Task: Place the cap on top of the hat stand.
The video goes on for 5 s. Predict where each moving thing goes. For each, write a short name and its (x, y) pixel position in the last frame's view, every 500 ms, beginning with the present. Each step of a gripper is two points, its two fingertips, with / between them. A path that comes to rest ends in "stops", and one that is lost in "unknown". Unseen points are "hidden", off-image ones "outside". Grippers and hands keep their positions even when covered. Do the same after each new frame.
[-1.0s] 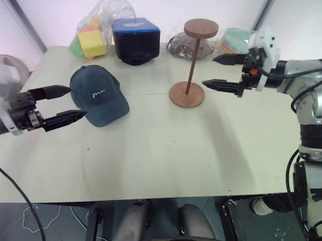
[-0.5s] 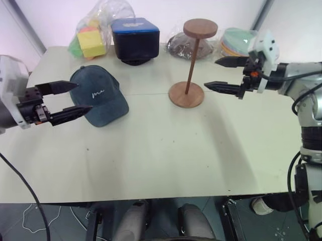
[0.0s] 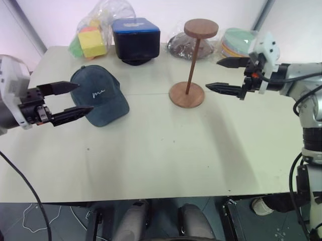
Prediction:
dark teal baseball cap: (100, 95) (100, 95) (100, 95) (100, 95) (100, 95) (100, 95) (100, 95) (100, 95) (100, 95) (101, 93) (103, 83)
left gripper: (80, 85)/(94, 107) (90, 95)/(107, 114) (102, 112)/(121, 127) (101, 118)/(113, 137) (102, 114)/(113, 132) (103, 106)/(113, 125) (99, 106)/(109, 124) (96, 106)/(106, 123) (96, 111)/(101, 119) (96, 113)/(98, 115) (95, 107)/(98, 108)
right gripper: (216, 63)/(205, 85) (214, 65)/(203, 88) (209, 71)/(198, 93) (203, 74)/(194, 95) (203, 74)/(193, 95) (204, 72)/(194, 94) (206, 72)/(195, 94) (206, 71)/(195, 94) (206, 70)/(196, 93) stops

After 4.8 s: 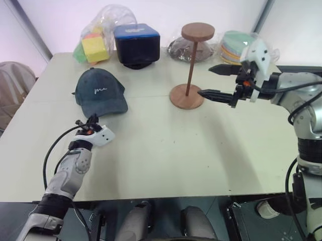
dark teal baseball cap: (100, 92) (107, 70) (134, 20) (155, 7) (178, 6) (198, 6) (202, 28) (207, 43) (202, 60) stops
left gripper: (95, 113)/(97, 115) (96, 96)/(98, 98) (115, 53)/(118, 56) (134, 40)/(136, 43) (154, 38)/(156, 41) (174, 36)/(176, 40) (179, 57)/(181, 60) (186, 72)/(187, 75) (184, 69)/(191, 98) (176, 82)/(188, 106) (166, 84)/(182, 106)
right gripper: (208, 69)/(197, 92) (207, 68)/(196, 91) (233, 54)/(217, 76) (263, 21)/(247, 36) (267, 44)/(249, 57) (270, 70)/(250, 81) (271, 70)/(250, 81) (272, 72)/(250, 82) (270, 72)/(249, 83) (268, 70)/(247, 82) (266, 67)/(245, 81)

